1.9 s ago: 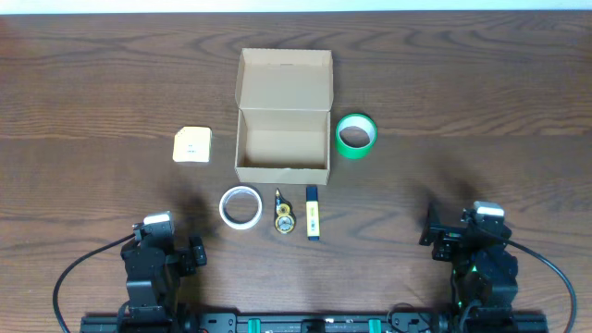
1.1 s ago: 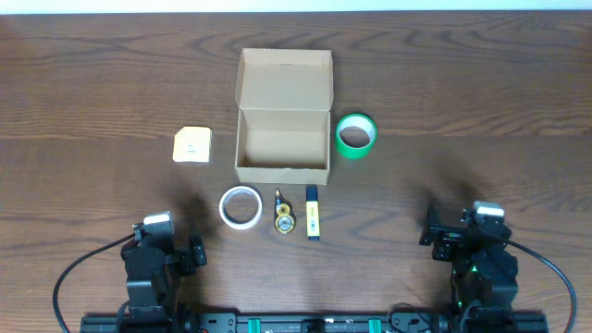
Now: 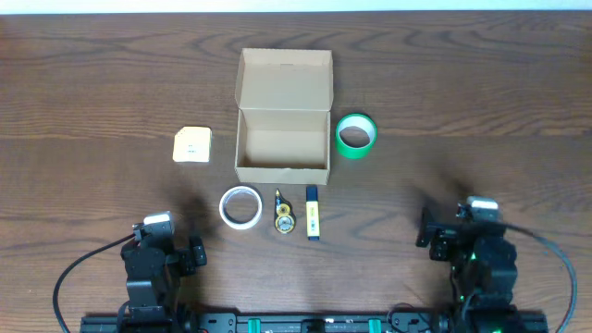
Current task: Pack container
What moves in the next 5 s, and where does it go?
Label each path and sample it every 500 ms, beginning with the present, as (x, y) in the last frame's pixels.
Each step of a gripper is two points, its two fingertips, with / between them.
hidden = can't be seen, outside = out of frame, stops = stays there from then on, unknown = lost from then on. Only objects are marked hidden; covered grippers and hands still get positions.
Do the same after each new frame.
green tape roll: (356, 136) (356, 136) (358, 136) (360, 135) (363, 134) (364, 125) (325, 107) (305, 121) (292, 142) (298, 144) (298, 144)
robot's right gripper: (426, 207)/(474, 212) (419, 168)/(468, 171) (390, 120)/(435, 121) (364, 115)/(403, 117) (373, 131)/(387, 134) (382, 130)/(383, 130) (345, 92)/(346, 91) (306, 127)/(307, 126) (305, 129)/(307, 127) (299, 124)/(307, 117) (320, 140)/(344, 128)

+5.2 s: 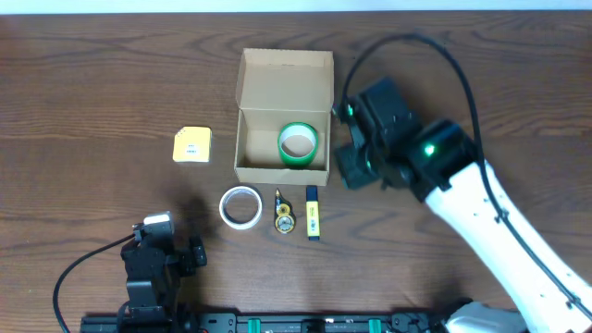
robot's right gripper: (339, 169)/(365, 159) (310, 236)/(345, 236) (301, 230)/(331, 239) (309, 230)/(326, 236) (317, 233)/(323, 235) (330, 240)/(332, 241) (322, 230)/(350, 235) (323, 236)/(350, 241) (329, 237)/(350, 240) (331, 237)/(341, 238) (327, 241)/(336, 242)

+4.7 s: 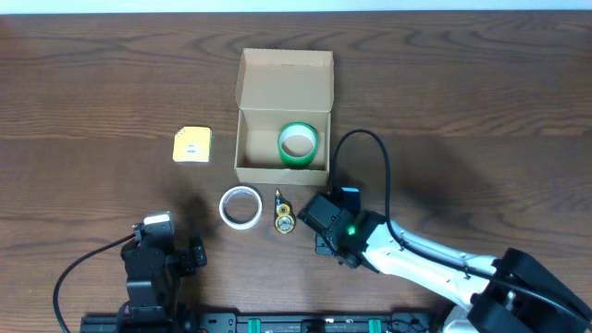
yellow highlighter with dark cap: hidden hidden (330, 182) (316, 158) (305, 139) (302, 143) stops
robot's right gripper: (331, 238)/(339, 238) (328, 239)/(336, 240) (326, 203)/(334, 203) (306, 141)/(314, 140) (305, 157)/(313, 156) (296, 151)/(313, 148) (291, 131)/(311, 127) (291, 208)/(317, 199) (282, 227)/(315, 224) (282, 226)/(313, 229) (274, 222)/(305, 227)

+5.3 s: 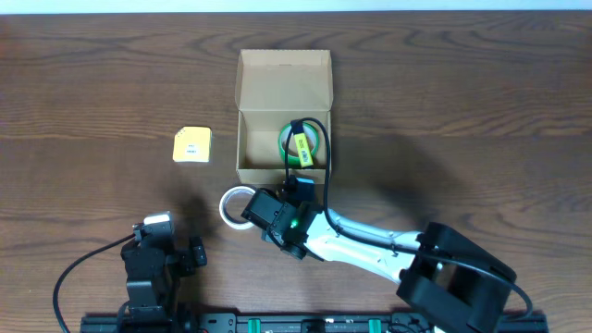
robot's right gripper: (274, 223)/(304, 228) (275, 220)/(298, 223) (274, 222)/(293, 223) (285, 252)/(304, 252) (284, 224)/(304, 222) (293, 134)/(313, 133) (286, 146)/(304, 143) (281, 148)/(308, 144) (273, 144)/(313, 135) (294, 152)/(338, 135) (343, 196)/(393, 183)

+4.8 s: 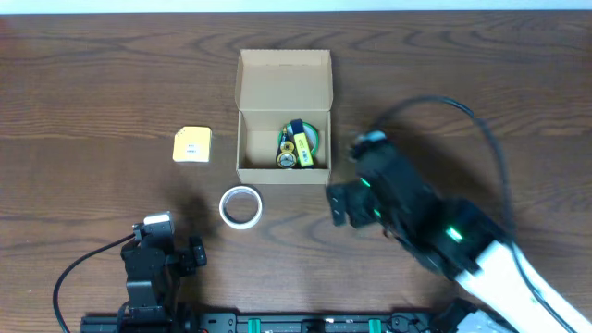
robot's left gripper: (146, 233)/(192, 227) (146, 233)/(192, 227) (146, 233)/(192, 227) (146, 233)/(192, 227) (146, 233)/(192, 227) (146, 233)/(192, 227) (150, 226)/(196, 221) (142, 181)/(191, 176) (152, 144)/(198, 139) (155, 130)/(200, 125) (159, 138)/(199, 131)
robot's right gripper: (329, 193)/(378, 180) (364, 199)/(417, 189) (410, 205)/(460, 206) (427, 216)/(475, 223) (423, 222)/(470, 226) stops

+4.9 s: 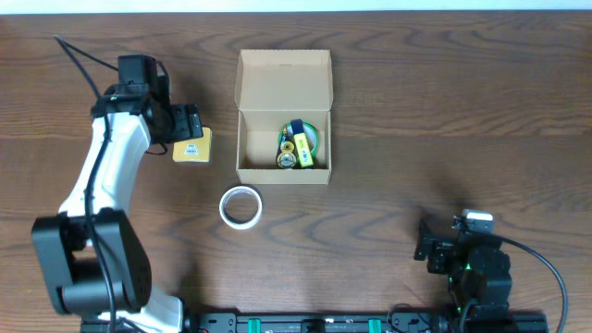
yellow sticky note pad: (192, 144) (192, 144) (192, 144) (193, 144) (194, 144) (194, 136) (196, 109) (221, 93) (259, 119) (270, 134) (267, 141)
robot's left gripper: (156, 134)/(197, 127) (165, 149)/(204, 144) (172, 144)/(210, 143) (177, 145)/(215, 144) (175, 152)/(214, 152) (183, 147)/(211, 147) (175, 109)/(204, 108) (221, 99)/(250, 103) (254, 129)/(282, 135) (258, 144)/(286, 148) (251, 144)/(292, 149)

